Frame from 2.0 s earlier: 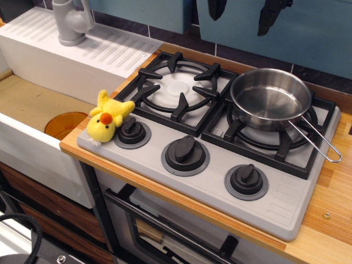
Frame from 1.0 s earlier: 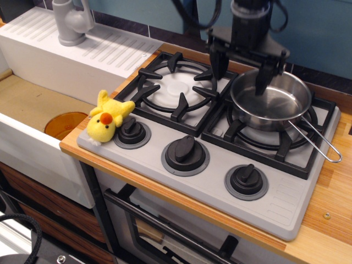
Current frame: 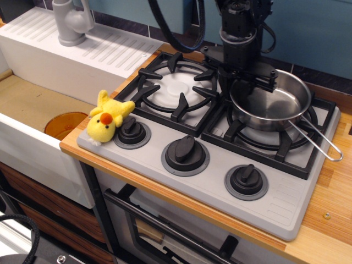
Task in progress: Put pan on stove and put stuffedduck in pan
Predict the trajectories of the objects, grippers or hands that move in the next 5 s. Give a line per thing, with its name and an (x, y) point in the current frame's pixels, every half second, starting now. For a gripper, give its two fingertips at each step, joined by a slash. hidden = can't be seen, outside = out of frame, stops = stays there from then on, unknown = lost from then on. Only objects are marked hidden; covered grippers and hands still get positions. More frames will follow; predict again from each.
steel pan: (272, 102) (266, 107) (261, 57) (223, 20) (187, 20) (173, 52) (167, 78) stops
black robot gripper: (226, 97)/(239, 103) (222, 94)/(233, 99) (216, 42)/(227, 47) (180, 7)/(190, 8) (148, 8)/(157, 13) (137, 44)/(145, 49) (130, 61)/(144, 67) (124, 33)/(151, 45) (129, 24)/(158, 38) (121, 38)/(151, 53) (78, 53)/(111, 70)

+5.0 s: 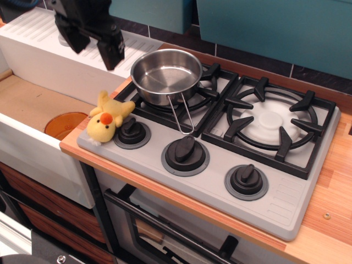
yellow stuffed duck: (107, 117) (107, 117) (107, 117) (106, 117) (101, 114) (99, 106) (97, 98) (120, 60) (142, 23) (155, 24) (166, 72)
black robot gripper: (78, 53)/(111, 70) (52, 92)/(87, 111) (62, 107)/(96, 127) (87, 112)/(121, 131) (92, 113)/(118, 130) (87, 106)/(112, 121) (83, 98)/(105, 111) (105, 63)/(128, 75) (128, 28)/(150, 38) (140, 28)/(164, 37) (137, 29)/(171, 39)

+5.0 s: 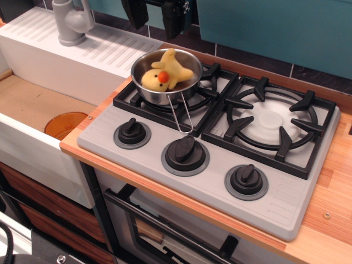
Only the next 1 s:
black robot gripper: (137, 29)/(171, 39) (146, 29)/(182, 40) (156, 27)/(195, 40)

